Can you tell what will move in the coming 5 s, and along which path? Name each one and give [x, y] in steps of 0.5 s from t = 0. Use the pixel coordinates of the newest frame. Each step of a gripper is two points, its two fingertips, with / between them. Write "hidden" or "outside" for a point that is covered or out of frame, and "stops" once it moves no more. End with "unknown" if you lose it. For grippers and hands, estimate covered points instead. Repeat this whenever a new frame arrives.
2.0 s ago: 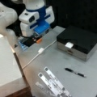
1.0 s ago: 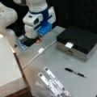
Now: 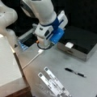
gripper: [53, 44]/[62, 34] [57, 45]/[64, 34] [60, 47]/[67, 36] [63, 48]/[69, 36] [65, 51]/[70, 39] [67, 51]/[71, 39] [67, 50]/[70, 38] [68, 48]/[72, 37] [69, 48]/[72, 37] [69, 49]/[72, 38] [70, 48]/[71, 42]

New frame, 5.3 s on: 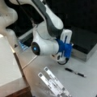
black jewelry box lid with white tab: [79, 37] [79, 37] [79, 35] [79, 33] [80, 31] [81, 29] [82, 26] [82, 25] [83, 23] [84, 22] [85, 21]
gripper: [70, 46]/[71, 44] [71, 44]/[71, 43] [71, 40]/[71, 39] [72, 37]/[72, 37] [72, 32]/[72, 31] [73, 28]/[73, 28] [75, 22]/[75, 22] [76, 20]/[76, 19] [78, 17]/[78, 16] [80, 14]/[80, 13] [80, 12]/[80, 11]

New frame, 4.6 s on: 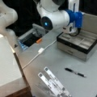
black jewelry box lid with white tab: [84, 22] [85, 21] [86, 20] [86, 20] [87, 19] [88, 19] [88, 19] stops
gripper: [80, 14]/[80, 13] [80, 12]/[80, 11] [82, 10]/[82, 9] [84, 9]/[85, 6] [88, 12]/[90, 1] [90, 13]/outside [90, 10]/outside [90, 9]/outside [87, 8]/outside [82, 10]/outside [71, 15]/[76, 1]

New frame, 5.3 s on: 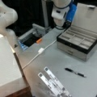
gripper: [65, 19]/[70, 7] [57, 26]/[63, 15] [49, 29]/[56, 20] [41, 28]/[50, 21] [36, 29]/[44, 23] [34, 31]/[42, 25] [34, 34]/[42, 27] [34, 36]/[42, 30] [36, 35]/[40, 32] [38, 36]/[38, 36] [39, 39]/[39, 39]

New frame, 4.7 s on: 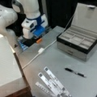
gripper: [38, 37]/[38, 37] [40, 41]/[40, 41] [42, 44]/[42, 44] [43, 47]/[43, 47] [43, 48]/[43, 48] [43, 48]/[43, 48] [43, 48]/[43, 48] [44, 49]/[44, 49] [44, 49]/[44, 49] [40, 42]/[40, 42] [40, 38]/[40, 38]

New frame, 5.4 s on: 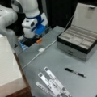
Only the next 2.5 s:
gripper: [39, 36]/[39, 36] [37, 38]/[42, 34] [39, 39]/[45, 32] [43, 39]/[50, 31] [45, 37]/[53, 29] [46, 35]/[55, 27]

